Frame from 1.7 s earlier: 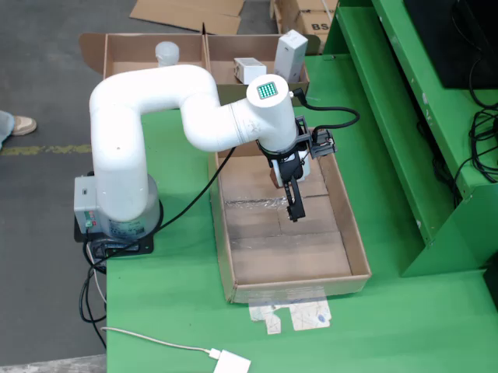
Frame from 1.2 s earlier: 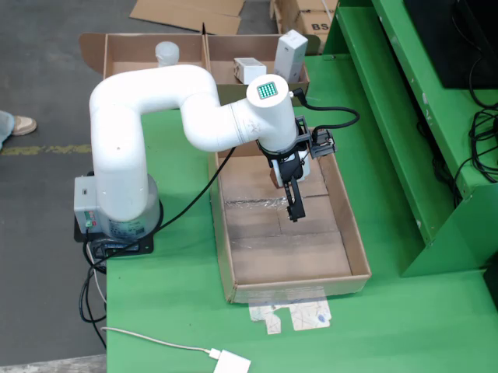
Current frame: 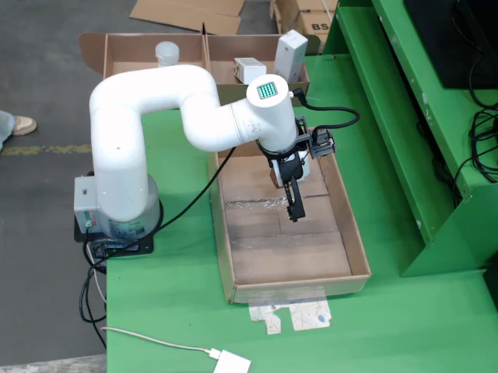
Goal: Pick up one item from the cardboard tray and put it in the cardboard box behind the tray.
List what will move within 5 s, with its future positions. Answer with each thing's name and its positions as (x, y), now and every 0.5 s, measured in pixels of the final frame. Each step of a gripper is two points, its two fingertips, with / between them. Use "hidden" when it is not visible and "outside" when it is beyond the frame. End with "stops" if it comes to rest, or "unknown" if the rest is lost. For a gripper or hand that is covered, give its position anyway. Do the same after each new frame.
black two-finger gripper: (294, 221)/(272, 166) (294, 221)/(272, 166) (294, 221)/(272, 166) (292, 222)/(271, 168) (291, 214)/(270, 160) (290, 200)/(265, 148) (289, 187)/(262, 137) (288, 172)/(259, 123) (289, 166)/(258, 118) (290, 163)/(258, 115) (295, 160)/(264, 113)

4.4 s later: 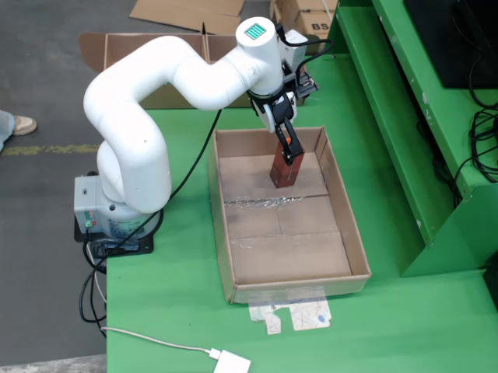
black two-finger gripper: (289, 164)/(258, 116) (294, 160)/(262, 113) (301, 160)/(269, 113) (303, 165)/(272, 119) (313, 156)/(281, 110) (320, 149)/(288, 102) (321, 151)/(289, 104) (321, 154)/(289, 106) (319, 157)/(288, 110) (319, 158)/(288, 111) (317, 161)/(286, 113)

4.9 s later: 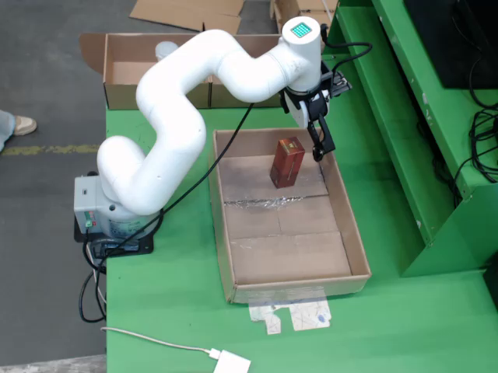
black two-finger gripper: (317, 160)/(286, 113) (314, 163)/(282, 116) (312, 164)/(281, 118) (308, 172)/(278, 125) (307, 174)/(278, 128) (308, 175)/(279, 129) (309, 176)/(280, 130) (307, 179)/(279, 132) stops

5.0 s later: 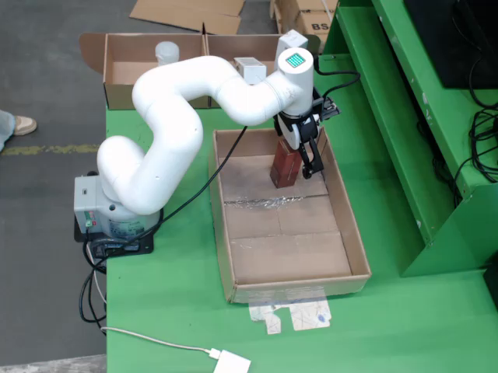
red-brown carton: (287, 162) (287, 163) (287, 164) (286, 162) (285, 161) (285, 159) (284, 154) (288, 147) (284, 152) (282, 153) (287, 146)
black two-finger gripper: (307, 178)/(279, 134) (302, 172)/(283, 142) (298, 168)/(285, 147) (297, 167)/(285, 146) (296, 166)/(284, 145) (296, 164)/(283, 144) (296, 159)/(283, 139) (299, 152)/(286, 132) (295, 156)/(282, 136) (293, 158)/(281, 137) (298, 150)/(286, 129)

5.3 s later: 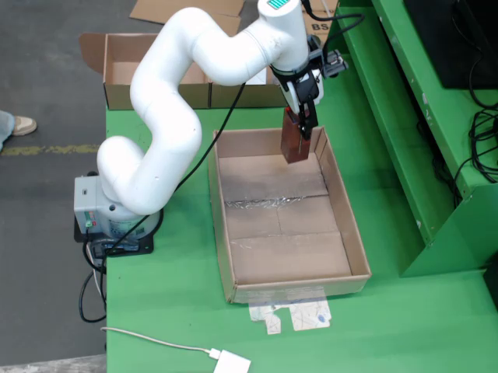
red-brown carton: (296, 134) (307, 117) (308, 117) (306, 113) (302, 103) (296, 90) (288, 77) (271, 66) (259, 46) (252, 28) (241, 25)
black two-finger gripper: (306, 138)/(293, 117) (317, 120)/(303, 100) (317, 120)/(303, 100) (315, 115)/(301, 96) (311, 104)/(296, 85) (307, 89)/(290, 71) (299, 74)/(282, 59) (282, 62)/(264, 49) (270, 41)/(251, 30) (262, 22)/(243, 12) (251, 18)/(232, 9)

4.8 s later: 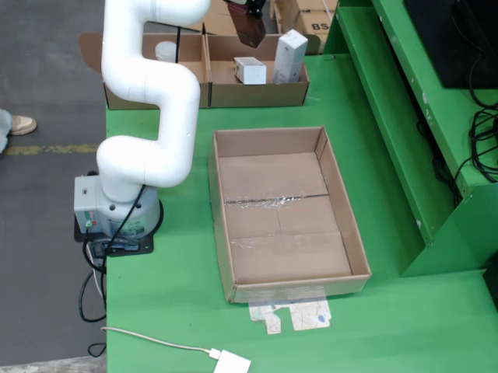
red-brown carton: (247, 23) (232, 28) (223, 29) (209, 21) (200, 13) (191, 5) (183, 2) (178, 1) (177, 3) (180, 8) (184, 12)
black two-finger gripper: (257, 16)/(238, 7) (243, 21)/(223, 13) (233, 21)/(213, 14) (219, 14)/(198, 7) outside outside outside outside outside (191, 1)/(170, 0) (195, 3)/(174, 1)

